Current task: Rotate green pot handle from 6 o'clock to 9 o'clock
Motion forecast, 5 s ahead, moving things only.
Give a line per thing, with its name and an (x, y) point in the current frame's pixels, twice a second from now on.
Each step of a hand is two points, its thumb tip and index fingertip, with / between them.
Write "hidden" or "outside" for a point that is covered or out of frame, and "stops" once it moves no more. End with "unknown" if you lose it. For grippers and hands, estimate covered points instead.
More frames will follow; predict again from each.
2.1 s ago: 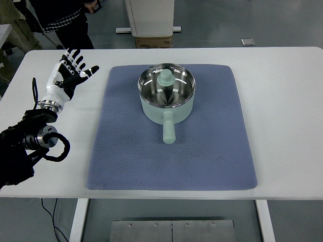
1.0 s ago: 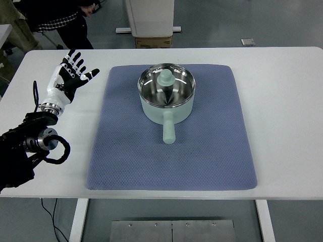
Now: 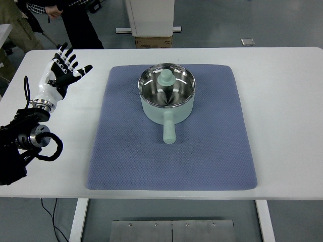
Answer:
black and white robot hand: (92, 66)/(66, 43) (84, 61)/(60, 36) (89, 53)/(67, 17) (97, 47)/(78, 4) (107, 43)/(94, 0) (121, 60)/(120, 4) (135, 79)/(145, 14) (144, 104)/(167, 40) (142, 122)/(176, 67) (145, 129)/(184, 81) (150, 144)/(195, 106)

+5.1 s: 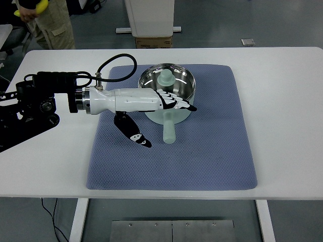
green pot with lid: (167, 97) (167, 97) (167, 97) (167, 97) (165, 97) (164, 96) (164, 95) (161, 95) (159, 93) (157, 92) (156, 92)
black and white robot hand: (151, 146)/(196, 109) (152, 157)/(199, 129) (149, 162)/(197, 139) (144, 166)/(191, 146) (134, 163)/(181, 146) (123, 159)/(170, 144) (113, 151)/(161, 141) (102, 144)/(149, 135) (94, 138)/(141, 130) (83, 133)/(129, 124) (78, 128)/(124, 118)

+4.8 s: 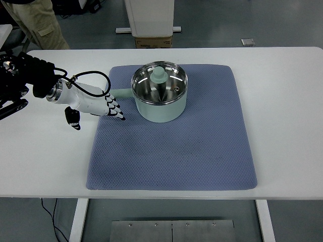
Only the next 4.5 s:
black and white robot hand: (79, 130)/(125, 119) (77, 127)/(123, 116) (87, 137)/(132, 126) (116, 149)/(161, 129) (143, 124)/(181, 83) (151, 88)/(173, 32) (128, 49)/(127, 1) (104, 39)/(89, 0) (99, 49)/(80, 12) (103, 57)/(82, 25)

